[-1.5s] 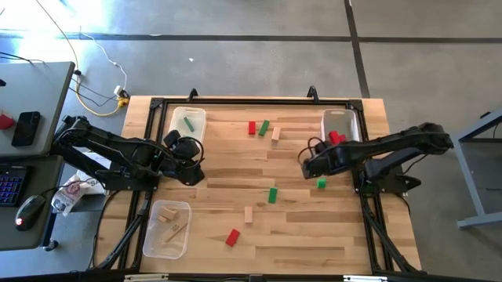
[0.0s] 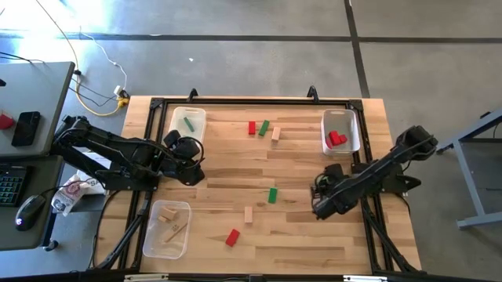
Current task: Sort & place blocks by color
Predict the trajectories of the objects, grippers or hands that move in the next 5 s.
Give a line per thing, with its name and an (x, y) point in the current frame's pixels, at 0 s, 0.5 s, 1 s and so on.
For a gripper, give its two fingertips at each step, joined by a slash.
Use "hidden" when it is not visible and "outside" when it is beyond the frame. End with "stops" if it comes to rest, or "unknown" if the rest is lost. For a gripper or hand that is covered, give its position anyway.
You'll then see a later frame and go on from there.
green cube: hidden hidden hidden hidden hidden hidden (275, 186) (257, 185) stops
robot's left gripper: (198, 148)/(204, 158) (198, 148)/(204, 158) (198, 148)/(204, 158) (198, 148)/(204, 158) (198, 148)/(205, 158) (212, 149)/(217, 161) (224, 162)/(224, 176) (231, 165)/(231, 179) (243, 174)/(243, 188) (251, 179)/(250, 192) (254, 177)/(254, 190)
robot's right gripper: (326, 181)/(336, 179) (325, 177)/(334, 176) (321, 181)/(330, 181) (317, 183)/(325, 183) (314, 184)/(319, 183) (295, 186)/(299, 183) (273, 190)/(276, 185) (257, 190)/(258, 184) (254, 190)/(254, 184) stops

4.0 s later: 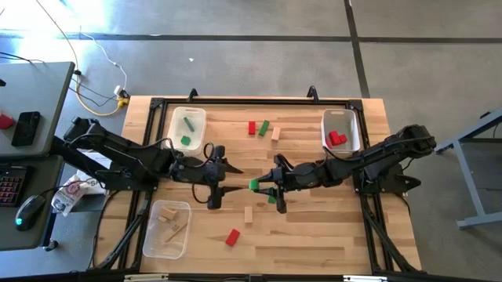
green cube: (254, 184) (254, 184) (254, 183) (252, 182) (246, 174) hidden hidden hidden hidden hidden hidden
robot's left gripper: (243, 174)/(243, 188) (251, 179)/(250, 192) (254, 177)/(254, 190) (254, 180)/(254, 186) (248, 173)/(248, 179) (228, 144)/(230, 149) (202, 120)/(205, 125) (186, 113)/(190, 117) (186, 117)/(190, 120) (188, 122)/(192, 125) (187, 125)/(192, 130)
robot's right gripper: (254, 190)/(254, 184) (254, 189)/(253, 183) (253, 189)/(253, 183) (253, 189)/(253, 180) (253, 179)/(256, 166) (252, 166)/(256, 154) (253, 149)/(259, 139) (254, 138)/(260, 130) (251, 138)/(257, 129) (259, 142)/(266, 134) (262, 167)/(267, 157)

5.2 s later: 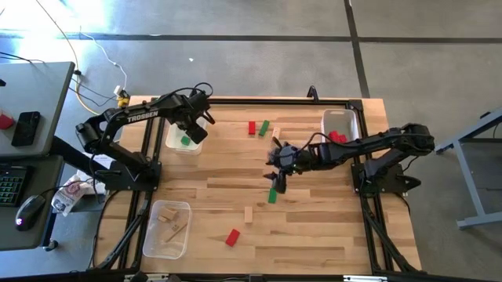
green cube: hidden hidden hidden hidden hidden (193, 137) (193, 138) (192, 133) (188, 124) stops
white plastic container: (187, 130) (187, 130) (187, 130) (187, 130) (191, 139) (195, 142) (195, 143) (195, 138) (191, 128) stops
robot's left gripper: (187, 126)/(192, 130) (183, 125)/(188, 129) (178, 124)/(185, 130) (187, 135)/(195, 142) (196, 153)/(202, 161) (199, 152)/(205, 161) (198, 161)/(202, 171) (198, 152)/(203, 161) (200, 138)/(206, 146) (204, 132)/(210, 141) (215, 152)/(221, 161)
robot's right gripper: (263, 175)/(266, 165) (266, 184)/(268, 172) (266, 184)/(268, 172) (267, 184)/(269, 172) (268, 190)/(270, 178) stops

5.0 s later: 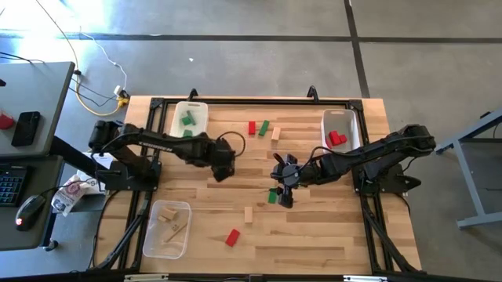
robot's left gripper: (215, 152)/(221, 161) (213, 180)/(220, 189) (220, 204)/(226, 213) (229, 215)/(234, 225) (233, 221)/(238, 232) (237, 218)/(242, 229) (236, 218)/(242, 228) (232, 224)/(239, 234) (230, 226)/(237, 235) (230, 228)/(237, 237) (231, 231)/(238, 240)

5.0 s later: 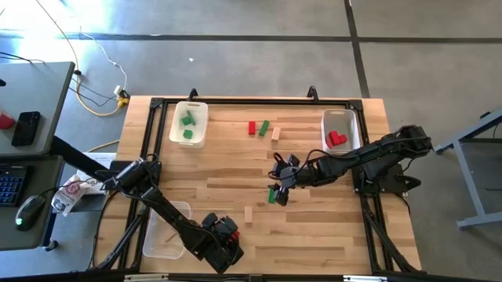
red rectangular block: (233, 237) (231, 237) hidden hidden hidden (254, 211) (259, 207) (261, 204) (261, 204) (262, 204) (267, 195)
robot's left gripper: (231, 231)/(238, 240) (227, 230)/(233, 240) (230, 230)/(232, 236) (238, 216)/(240, 222) (247, 203)/(247, 208) (255, 210)/(254, 216) (263, 204)/(262, 210) (264, 201)/(264, 207) (263, 205)/(263, 211) (263, 202)/(261, 212) (256, 185)/(255, 195)
robot's right gripper: (268, 186)/(272, 176) (268, 186)/(272, 176) (268, 190)/(272, 180) (267, 204)/(266, 192) (268, 208)/(263, 196) (266, 215)/(261, 202) (266, 212)/(261, 201) (263, 203)/(263, 200) (264, 206)/(263, 204) (264, 205)/(264, 203) (271, 197)/(271, 195)

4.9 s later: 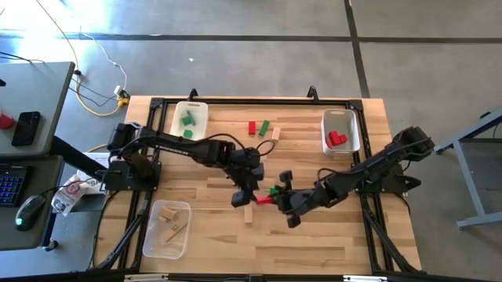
red rectangular block: (264, 200) (276, 175) hidden hidden hidden hidden hidden hidden hidden hidden hidden
robot's left gripper: (258, 190)/(257, 200) (250, 175)/(249, 186) (234, 170)/(234, 181) (228, 160)/(229, 171) stops
robot's right gripper: (269, 200)/(269, 198) (279, 176)/(279, 174) (293, 155)/(294, 153) (314, 137)/(315, 136) (334, 123)/(336, 121) (340, 129)/(342, 128) (338, 136)/(340, 135) (339, 136)/(341, 135) (336, 138)/(343, 135) (333, 137)/(340, 134) (315, 147)/(321, 144)

